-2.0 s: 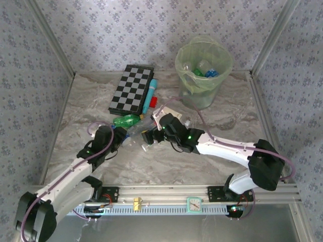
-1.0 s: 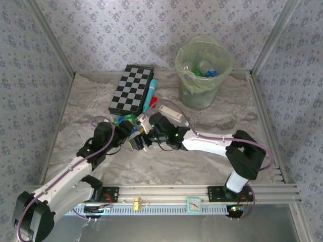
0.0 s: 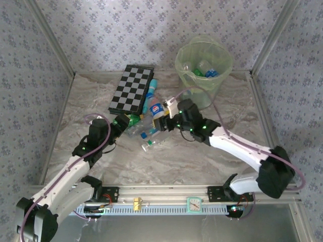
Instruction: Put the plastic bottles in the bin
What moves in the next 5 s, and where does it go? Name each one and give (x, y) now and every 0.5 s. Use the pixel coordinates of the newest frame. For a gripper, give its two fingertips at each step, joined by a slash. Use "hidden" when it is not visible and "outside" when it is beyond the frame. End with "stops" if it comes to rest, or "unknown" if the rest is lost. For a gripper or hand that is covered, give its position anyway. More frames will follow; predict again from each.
Pepsi bottle with blue cap: (156, 109) (191, 75) (211, 56) (207, 59) (207, 70) stops
clear bottle with green neck band: (156, 140) (156, 140) (156, 140) (156, 140) (156, 140) (156, 140) (156, 140) (157, 140) (159, 140) (160, 140) (163, 138)
robot's left gripper: (118, 130)/(127, 118) (123, 134)/(134, 124) (132, 132)/(145, 125) (130, 134)/(144, 127) (131, 135)/(145, 128) (133, 135)/(147, 130) (142, 132)/(156, 132) (153, 136)/(166, 141) (154, 138)/(167, 144) (156, 140)/(167, 144) (159, 140)/(168, 144)
robot's right gripper: (154, 120)/(162, 115) (190, 82)/(201, 80) (207, 63)/(218, 63) (201, 66)/(211, 67) (199, 61)/(217, 64) (197, 77)/(216, 77) (189, 113)/(206, 115) (191, 117)/(208, 121) stops

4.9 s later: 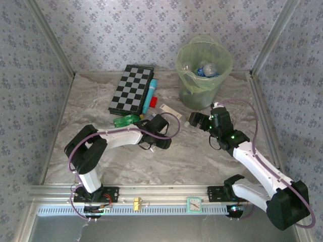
clear bottle with green neck band: (162, 139) (166, 137) (166, 133) (167, 131) (167, 131) (185, 117) (209, 90) (218, 64) (210, 61) (204, 64) (200, 66)
robot's left gripper: (158, 140)/(167, 143) (161, 137)/(170, 141) (164, 135)/(172, 137) (163, 133)/(171, 135) (163, 133)/(171, 135) (153, 128)/(168, 130) (126, 127)/(141, 123) (116, 140)/(131, 132) (113, 135)/(127, 126) stops
robot's right gripper: (193, 116)/(209, 121) (187, 114)/(202, 118) (173, 117)/(186, 120) (168, 120)/(178, 122) (167, 119)/(174, 120) (181, 113)/(188, 115) (216, 80)/(226, 81) (230, 44)/(241, 47) (216, 45)/(225, 49) (204, 58)/(212, 61) (198, 57)/(208, 61)

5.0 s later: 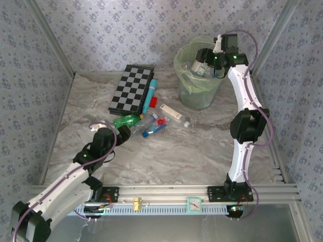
robot's left gripper: (112, 136)/(126, 128) (111, 137)/(125, 129) (111, 138)/(125, 130) (111, 137)/(125, 129) (117, 134)/(132, 129) (132, 122)/(148, 122) (147, 124)/(161, 128) (153, 126)/(166, 131) (155, 130)/(167, 135) (156, 131)/(164, 135) (156, 125)/(164, 128)
robot's right gripper: (198, 57)/(208, 61) (204, 46)/(220, 52) (183, 52)/(198, 55) (189, 54)/(205, 58) (196, 56)/(214, 58) (197, 98)/(215, 100) (200, 114)/(217, 117) (203, 116)/(219, 121) (203, 116)/(218, 121) (200, 116)/(215, 121) (179, 117)/(191, 118)

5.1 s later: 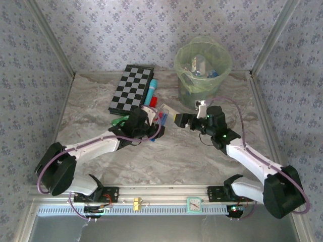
blue-capped bottle with red flower label: (159, 124) (162, 123) (164, 122) (174, 113) (203, 85) (218, 68) (215, 67) (212, 69) (212, 71) stops
robot's left gripper: (156, 125)/(164, 128) (159, 126)/(166, 129) (158, 126)/(168, 131) (151, 123)/(166, 129) (134, 122)/(151, 123) (128, 127)/(144, 126) (123, 129)/(139, 127) (122, 130)/(139, 128) (121, 130)/(137, 128) (117, 125)/(134, 121) (116, 124)/(133, 121)
robot's right gripper: (175, 116)/(187, 117) (160, 114)/(169, 115) (160, 113)/(165, 114) (174, 107)/(179, 108) (211, 82)/(219, 83) (228, 44)/(236, 46) (217, 49)/(225, 51) (207, 61)/(216, 63) (213, 52)/(231, 56) (205, 57)/(224, 59) (199, 59)/(215, 63)

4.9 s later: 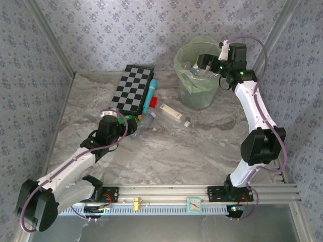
clear bluish bottle with white cap: (142, 126) (142, 126) (142, 126) (143, 126) (147, 125) (150, 126) (152, 121) (154, 119) (156, 122) (158, 124) (173, 113)
robot's left gripper: (117, 125)/(133, 121) (115, 124)/(131, 121) (124, 120)/(140, 118) (131, 126)/(146, 126) (137, 131)/(151, 132) (142, 132)/(152, 134) (146, 128)/(153, 130) (151, 125)/(158, 128) (154, 127)/(161, 130) (153, 127)/(162, 130) (141, 120)/(157, 124)
robot's right gripper: (200, 60)/(216, 63) (203, 62)/(220, 65) (194, 102)/(211, 104) (190, 116)/(205, 121) (190, 114)/(204, 119) (190, 114)/(205, 119) (183, 115)/(197, 119) (155, 114)/(166, 114) (152, 116)/(161, 116) (153, 116)/(159, 116) (164, 111)/(171, 111)

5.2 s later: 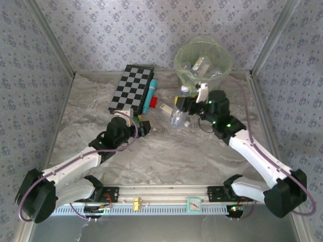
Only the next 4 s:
clear bluish bottle with white cap: (180, 107) (202, 61) (200, 51) (196, 54) (198, 61) (203, 66) (207, 67) stops
robot's left gripper: (132, 122)/(148, 122) (124, 135)/(138, 129) (119, 136)/(133, 128) (113, 136)/(127, 128) (112, 137)/(125, 128) (111, 137)/(125, 129) (111, 138)/(125, 130) (103, 130)/(117, 120) (107, 120)/(122, 113)
robot's right gripper: (176, 98)/(183, 97) (204, 48)/(213, 48) (202, 38)/(210, 40) (197, 39)/(202, 44) (201, 47)/(209, 57) (213, 40)/(225, 51) (197, 46)/(208, 52) (194, 50)/(206, 57) (198, 57)/(215, 61)

